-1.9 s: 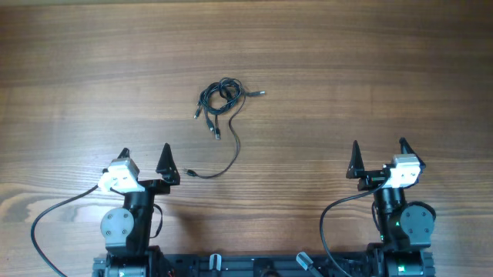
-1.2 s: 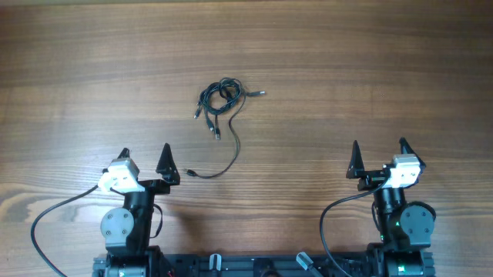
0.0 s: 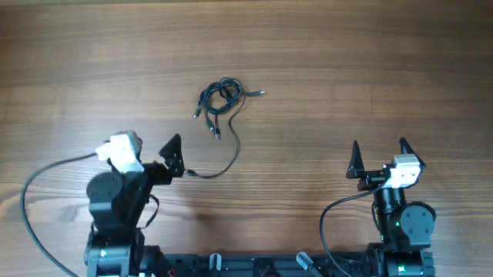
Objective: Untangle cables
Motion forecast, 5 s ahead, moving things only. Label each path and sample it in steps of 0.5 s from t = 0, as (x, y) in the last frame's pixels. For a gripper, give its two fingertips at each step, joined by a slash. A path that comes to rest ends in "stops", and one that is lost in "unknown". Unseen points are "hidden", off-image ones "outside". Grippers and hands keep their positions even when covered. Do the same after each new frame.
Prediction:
tangled black cable bundle: (221, 106) (221, 106) (221, 106) (221, 106) (225, 106) (223, 96) (232, 90) (262, 103) (292, 120) (308, 130) (322, 142)
robot's left gripper: (141, 140)/(177, 137) (142, 92)/(182, 89) (169, 83)/(205, 91) (179, 90)/(211, 96) (195, 90)/(219, 97) (207, 93)/(207, 94) (214, 67)/(214, 67) (250, 89)/(250, 89) (283, 97)/(283, 97) (307, 104)/(307, 104) (326, 113)/(326, 114)
robot's right gripper: (356, 141)/(400, 139) (356, 141)/(400, 139) (356, 141)/(400, 139) (356, 141)/(400, 139) (356, 141)/(400, 139) (356, 141)/(400, 139) (356, 141)/(400, 139) (356, 140)/(397, 140) (337, 155)/(373, 141) (333, 126)/(362, 117) (327, 141)/(339, 130)

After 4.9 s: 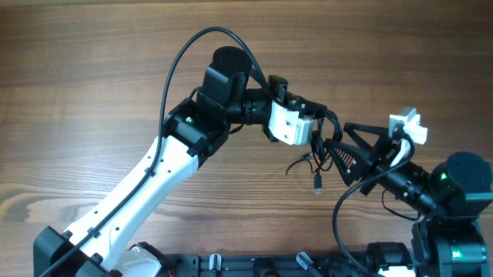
tangled black cable bundle: (321, 142) (324, 142) (337, 129) (335, 126) (334, 123) (327, 117) (310, 107) (308, 99) (306, 91) (303, 93) (311, 112)
robot's left gripper: (325, 111)/(325, 111) (334, 94)/(322, 144) (303, 99)/(316, 138) (256, 74)/(278, 105) (310, 83)/(324, 124) (326, 99)/(326, 100) (301, 92)/(302, 93) (316, 100)/(316, 100) (313, 84)/(313, 84) (293, 73)/(293, 74) (311, 100)/(312, 101)
robot's right gripper: (327, 140)/(345, 126) (340, 132)/(341, 131) (353, 120)/(353, 120) (354, 106)/(355, 105) (360, 109)/(361, 108) (341, 119)/(356, 95) (338, 112)/(358, 92) (346, 105)/(346, 104) (331, 126)/(331, 126) (328, 123)/(361, 95) (329, 123)/(356, 94)

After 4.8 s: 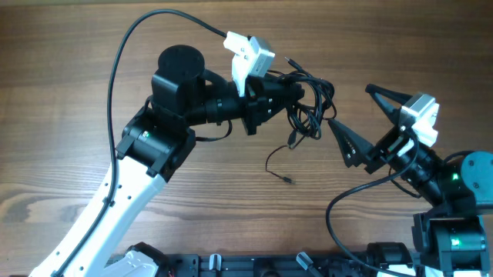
tangled black cable bundle: (307, 109) (317, 118) (314, 111) (310, 104) (314, 112) (316, 114) (320, 107) (319, 108) (319, 110) (320, 107) (318, 97)
robot's left gripper: (301, 90)/(302, 91) (314, 102)/(314, 103) (316, 83)/(317, 83) (297, 75)/(298, 76) (308, 93)/(308, 94) (314, 96)/(314, 96) (316, 83)/(317, 84) (304, 65)/(304, 65) (313, 88)/(313, 89) (315, 85)/(315, 85) (309, 77)/(310, 77)
robot's right gripper: (331, 119)/(366, 88) (339, 113)/(339, 112) (329, 128)/(330, 128) (326, 127)/(356, 94) (327, 128)/(348, 101) (335, 118)/(335, 118) (329, 123)/(329, 122) (342, 109)/(344, 108) (342, 103)/(342, 102) (354, 104)/(355, 104) (337, 103)/(366, 91)

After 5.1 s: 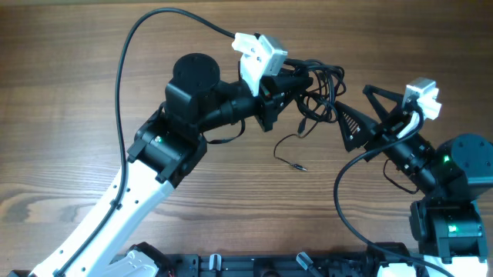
tangled black cable bundle: (317, 96) (323, 110) (335, 125) (339, 126) (333, 116) (326, 115) (325, 121) (324, 127) (334, 112) (331, 112) (321, 121)
robot's left gripper: (310, 78)/(310, 79) (312, 87)/(313, 87) (335, 117)/(335, 117) (336, 117)/(336, 118) (330, 93)/(330, 94) (320, 95)/(320, 96) (303, 94)/(304, 94) (326, 119)/(327, 120) (263, 57)/(298, 93) (278, 71)/(305, 110) (294, 85)/(308, 119)
robot's right gripper: (336, 103)/(364, 88) (344, 97)/(371, 86) (348, 92)/(376, 82) (365, 93)/(393, 102) (368, 95)/(400, 107) (337, 106)/(371, 88) (321, 128)/(353, 96) (330, 122)/(330, 121) (349, 102)/(350, 101) (345, 100)/(346, 99) (328, 115)/(328, 115)

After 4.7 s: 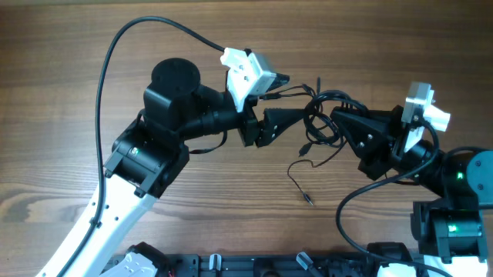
tangled black cable bundle: (322, 120) (319, 123) (316, 101) (314, 80) (317, 76) (325, 84) (318, 85) (297, 90) (280, 129) (291, 126) (301, 124)
robot's left gripper: (289, 80)/(305, 111) (299, 94)/(308, 120) (311, 111)/(311, 111) (293, 69)/(294, 69) (296, 67)/(296, 68) (299, 72)/(300, 72) (311, 85)/(312, 85) (273, 71)/(273, 71) (278, 123)/(278, 123) (292, 95)/(300, 148) (266, 93)/(294, 115)
robot's right gripper: (333, 112)/(333, 111) (328, 116)/(328, 115) (320, 139)/(332, 102) (324, 112)/(347, 93) (319, 99)/(342, 90) (316, 103)/(337, 88) (326, 93)/(354, 90) (333, 91)/(364, 91) (305, 138)/(323, 97) (311, 126)/(311, 125) (323, 94)/(324, 93)

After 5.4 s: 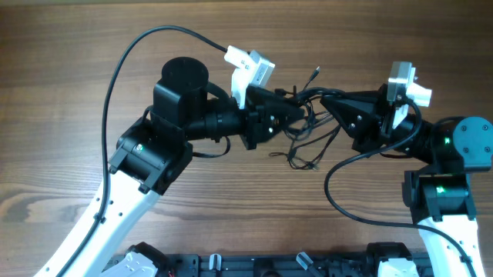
tangled black cable bundle: (310, 122) (311, 108) (308, 91) (280, 78) (272, 108) (307, 137) (314, 123) (315, 118) (312, 113) (306, 102) (303, 98)
robot's left gripper: (298, 107)/(303, 113) (299, 95)/(299, 95) (291, 83)/(291, 83) (261, 67)/(261, 68) (268, 96)/(268, 96) (309, 121)/(309, 122) (250, 68)/(283, 83) (280, 82)/(306, 101) (303, 93)/(305, 95) (281, 72)/(281, 72) (299, 87)/(299, 87)
robot's right gripper: (322, 98)/(323, 97) (313, 110)/(330, 86) (326, 99)/(355, 101) (324, 106)/(356, 100) (309, 129)/(330, 92) (317, 118)/(318, 117) (331, 95)/(331, 95) (329, 93)/(329, 92) (326, 92)/(327, 92) (330, 103)/(347, 79) (328, 107)/(343, 86)

